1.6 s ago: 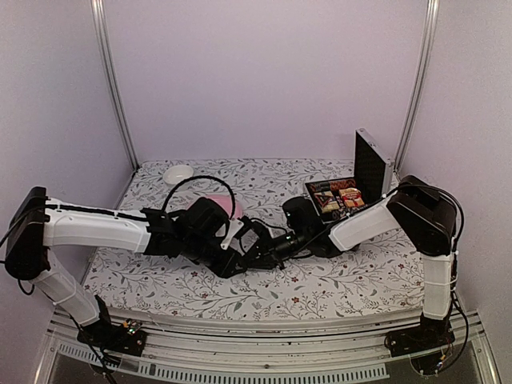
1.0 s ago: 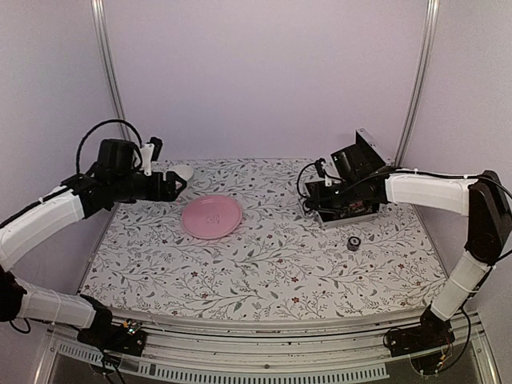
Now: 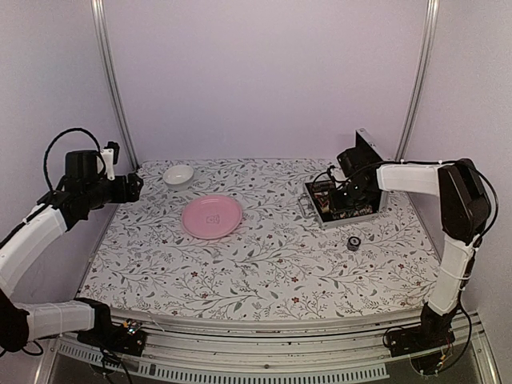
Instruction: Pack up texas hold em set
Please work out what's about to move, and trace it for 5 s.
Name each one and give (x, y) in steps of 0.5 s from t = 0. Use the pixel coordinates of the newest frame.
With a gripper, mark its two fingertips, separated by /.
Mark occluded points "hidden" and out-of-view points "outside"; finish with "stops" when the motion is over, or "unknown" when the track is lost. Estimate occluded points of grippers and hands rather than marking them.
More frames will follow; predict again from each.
robot's left gripper: (115, 182)/(142, 182) (117, 182)/(143, 182) (118, 182)/(144, 182) (113, 179)/(140, 179) (111, 176)/(138, 176) (115, 178)/(141, 179) (116, 180)/(142, 180) (193, 196)/(211, 196) (255, 231)/(264, 222) (268, 243)/(274, 235) (272, 244)/(275, 240)
robot's right gripper: (332, 207)/(333, 207) (335, 208)/(337, 207) (336, 208)/(343, 206) (331, 197)/(344, 194) (346, 239)/(367, 243) (341, 244)/(359, 245) (344, 242)/(355, 242) (318, 225)/(329, 223) (273, 241)/(281, 233) (267, 246)/(274, 236) (264, 249)/(271, 238)

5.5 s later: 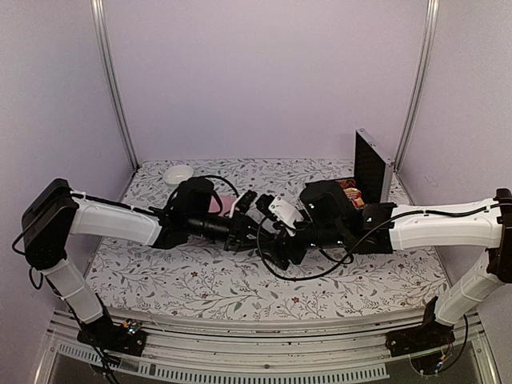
robot's left gripper: (269, 240)/(272, 237) (249, 214)/(250, 215) (251, 221)/(250, 223) (251, 221)/(250, 224) (251, 221)/(250, 223) (218, 190)/(226, 201) (131, 159)/(156, 159) (127, 166)/(154, 168) stops
robot's right gripper: (257, 253)/(274, 228) (270, 205)/(277, 195) (260, 219)/(259, 215) (256, 224)/(255, 221) (254, 227)/(254, 226) (270, 211)/(272, 210) (328, 206)/(334, 206) (329, 207)/(335, 206) (329, 210)/(335, 210) stops

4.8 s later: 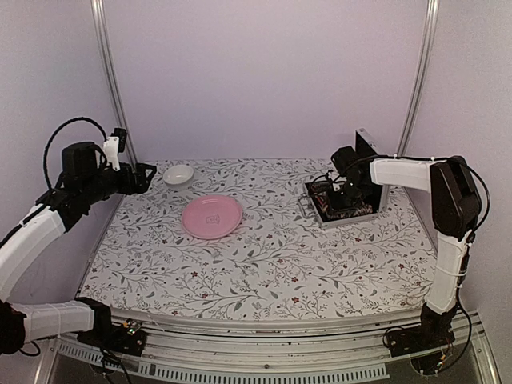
aluminium poker case: (352, 186) (352, 186) (352, 186) (352, 186) (348, 191) (342, 197) (340, 199) (340, 199) (340, 199) (331, 207) (311, 223)
robot's left gripper: (129, 167)/(155, 169) (129, 167)/(155, 169) (128, 166)/(154, 168) (125, 165)/(151, 167) (126, 165)/(151, 168) (127, 165)/(153, 168) (139, 169)/(162, 173) (150, 176)/(173, 182) (152, 179)/(175, 185) stops
robot's right gripper: (330, 212)/(337, 211) (330, 210)/(339, 209) (330, 196)/(340, 195) (373, 134)/(394, 139) (400, 155)/(418, 168) (366, 173)/(381, 180) (337, 194)/(352, 195) (306, 201)/(315, 201) (297, 208)/(305, 207) (296, 214)/(304, 212) (293, 222)/(296, 222)

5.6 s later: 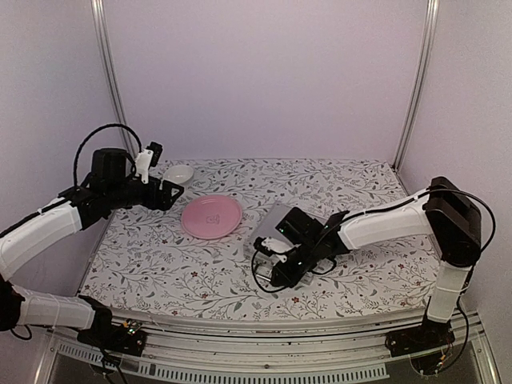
aluminium poker case: (289, 242) (278, 262) stops
robot's left gripper: (161, 183)/(183, 190) (188, 200)/(209, 208) (205, 219)/(225, 231) (219, 240)/(238, 245) (227, 259)/(246, 263) (230, 270)/(248, 274) (233, 273)/(250, 278) (233, 265)/(250, 270) (237, 266)/(252, 272) stops
robot's right gripper: (272, 287)/(275, 284) (277, 302)/(280, 299) (281, 289)/(293, 276) (290, 320)/(304, 288) (301, 313)/(311, 280) (293, 310)/(301, 278) (280, 304)/(296, 271) (286, 307)/(299, 274) (288, 312)/(294, 280) (284, 309)/(287, 278) (278, 305)/(285, 273)

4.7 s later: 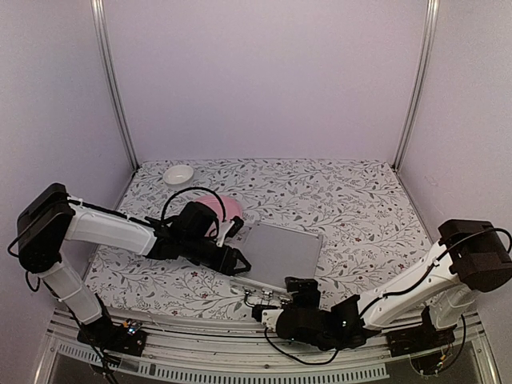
aluminium poker case: (278, 262) (279, 262) (279, 262) (279, 262) (279, 262) (279, 262) (283, 258) (287, 252) stops
robot's left gripper: (238, 264)/(250, 269) (239, 267)/(251, 271) (237, 263)/(249, 269) (230, 254)/(246, 261) (234, 267)/(250, 272) (237, 274)/(253, 278) (244, 278)/(259, 283) (252, 277)/(268, 285) (251, 233)/(268, 243) (265, 239)/(278, 246) (263, 245)/(274, 252)
robot's right gripper: (284, 308)/(288, 278) (267, 295)/(280, 263) (265, 283)/(282, 252) (274, 263)/(303, 241) (308, 246)/(335, 247) (303, 253)/(322, 254) (299, 241)/(315, 242) (293, 220)/(311, 219) (312, 228)/(329, 228) (300, 285)/(314, 284) (294, 290)/(310, 290)

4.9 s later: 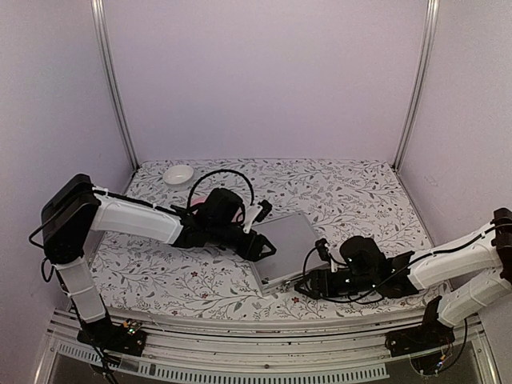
robot's left gripper: (263, 245)/(274, 252) (263, 245)/(274, 251) (263, 245)/(273, 251) (263, 245)/(273, 251) (263, 245)/(273, 251) (263, 246)/(272, 252) (262, 246)/(272, 252) (242, 223)/(259, 231) (248, 222)/(264, 231) stops
robot's right gripper: (295, 288)/(311, 288) (291, 290)/(308, 288) (287, 289)/(303, 288) (287, 286)/(303, 288) (287, 279)/(302, 283) (287, 277)/(303, 282) (293, 285)/(310, 289) (294, 286)/(311, 288) (290, 284)/(307, 286) (286, 285)/(302, 287) (287, 279)/(302, 284)

